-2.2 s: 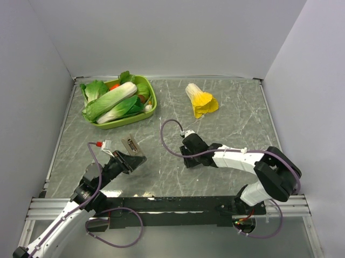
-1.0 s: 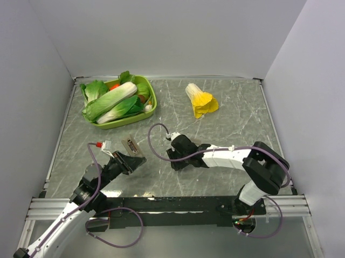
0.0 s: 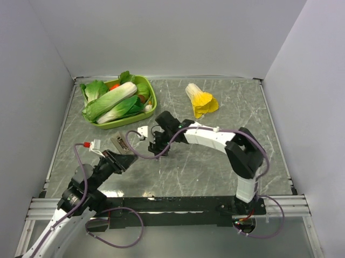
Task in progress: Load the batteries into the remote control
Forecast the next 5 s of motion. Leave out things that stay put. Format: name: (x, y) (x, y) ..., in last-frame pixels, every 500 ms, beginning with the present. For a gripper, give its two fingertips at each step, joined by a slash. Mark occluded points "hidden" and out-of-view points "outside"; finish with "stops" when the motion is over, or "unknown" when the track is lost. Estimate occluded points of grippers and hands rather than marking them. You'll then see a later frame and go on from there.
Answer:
beige remote control: (123, 146) (121, 146) (121, 146) (120, 146) (120, 146) (120, 146) (120, 146) (126, 147) (130, 147) stops
robot's right gripper: (156, 156)/(155, 146) (154, 164)/(151, 155) (153, 165)/(151, 156) (144, 160)/(140, 147) (136, 165)/(132, 153) (135, 163)/(133, 153) (141, 158)/(141, 158) (171, 164)/(171, 163) (174, 169)/(179, 165) (174, 168)/(179, 164) (174, 166)/(179, 162)

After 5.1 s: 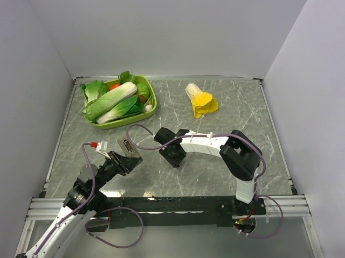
beige remote control: (130, 148) (130, 148) (132, 148) (135, 147) (136, 145) (136, 145) (135, 145) (135, 145) (136, 146) (136, 147) (138, 148)
small black battery: (176, 166) (176, 166) hidden hidden (145, 142) (135, 143) (133, 142) hidden hidden hidden hidden
robot's left gripper: (139, 157)/(140, 157) (139, 158)/(140, 158) (142, 159)/(143, 159) (145, 155)/(146, 156) stops
robot's right gripper: (174, 166)/(178, 162) (173, 163)/(174, 162) (176, 160)/(176, 160) (162, 133)/(162, 133) (142, 137)/(142, 137) (133, 138)/(133, 138) (131, 137)/(131, 137) (129, 139)/(130, 138) (129, 145)/(133, 140) (132, 142)/(135, 138) (133, 142)/(138, 137)

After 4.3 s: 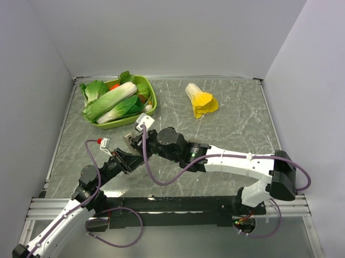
beige remote control: (136, 146) (138, 148) (140, 150) (149, 159) (158, 159) (161, 158) (160, 157) hidden hidden hidden (141, 154)
small black battery: hidden hidden (139, 146) (148, 156) (159, 155) (162, 153) (162, 153) hidden hidden hidden hidden
robot's left gripper: (146, 155)/(147, 156) (146, 155)/(147, 156) (147, 158)/(148, 157) (152, 171)/(154, 170) (162, 171)/(165, 170) (162, 169)/(165, 169) (159, 169)/(163, 168) (158, 166)/(161, 166) (163, 164)/(166, 165) (155, 168)/(158, 168) (146, 164)/(149, 163)
robot's right gripper: (131, 143)/(135, 138) (134, 141)/(137, 137) (137, 143)/(145, 136) (163, 155)/(171, 153) (163, 160)/(168, 161) (164, 159)/(169, 160) (165, 159)/(170, 159) (168, 159)/(174, 159) (169, 158)/(174, 158) (175, 156)/(183, 156) (167, 135)/(175, 132)

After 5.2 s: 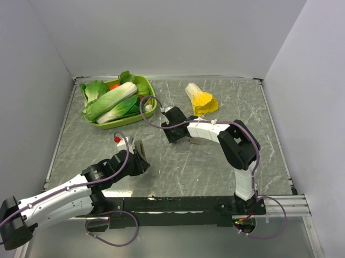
beige remote control: (141, 154) (141, 155) (142, 155) (142, 155) (135, 153) (127, 150) (126, 151) (126, 151) (127, 151) (135, 154) (144, 156)
small black battery: hidden hidden hidden hidden hidden (126, 147) (125, 148) (125, 148) (126, 148) (134, 151) (143, 153)
small black battery: hidden (173, 144) (174, 147) (176, 150) hidden hidden hidden hidden hidden hidden hidden
robot's left gripper: (144, 165)/(148, 164) (144, 167)/(147, 167) (144, 167)/(148, 166) (145, 167)/(148, 167) (141, 163)/(144, 162) (134, 161)/(136, 160) (132, 162)/(135, 161) (132, 162)/(135, 161) (133, 162)/(136, 161) (141, 166)/(143, 165) (151, 166)/(153, 165)
robot's right gripper: (170, 140)/(177, 137) (171, 140)/(175, 138) (172, 143)/(175, 141) (174, 148)/(180, 145) (175, 144)/(179, 134) (173, 149)/(170, 138) (173, 153)/(170, 145) (174, 153)/(172, 146) (174, 149)/(174, 149) (175, 150)/(176, 149) (174, 143)/(175, 142)

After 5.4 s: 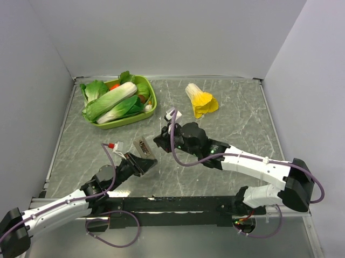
beige remote control: (146, 150) (147, 150) (147, 150) (147, 149) (146, 150) (146, 150) (147, 151) (150, 154) stops
small black battery: (144, 147) (145, 147) (145, 147) (144, 147) (144, 147) hidden hidden (148, 152) stops
small black battery: hidden (149, 142) (146, 145) (146, 146) (146, 146) hidden hidden (151, 152) stops
robot's left gripper: (154, 159)/(156, 159) (156, 159)/(157, 159) (156, 158)/(157, 158) (157, 158)/(158, 158) (156, 158)/(157, 158) (156, 158)/(157, 158) (157, 160)/(157, 160) (159, 166)/(160, 166) stops
robot's right gripper: (155, 138)/(156, 138) (148, 137)/(148, 136) (144, 139)/(145, 138) (143, 140)/(143, 139) (142, 143)/(143, 142) (139, 146)/(145, 140) (144, 145)/(153, 129) (154, 148)/(155, 134) (151, 154)/(150, 148) (150, 154)/(149, 148) (148, 152)/(148, 147)

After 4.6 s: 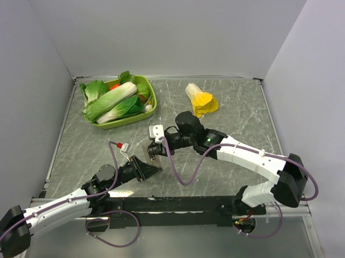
robot's right gripper: (149, 153)/(149, 147) (148, 152)/(148, 147) (147, 150)/(146, 147) (145, 149)/(145, 148) (146, 148)/(146, 148) (148, 152)/(148, 148) (154, 156)/(156, 143) (172, 139)/(183, 124) (192, 143)/(202, 135) (190, 143)/(197, 135) (190, 144)/(194, 137)

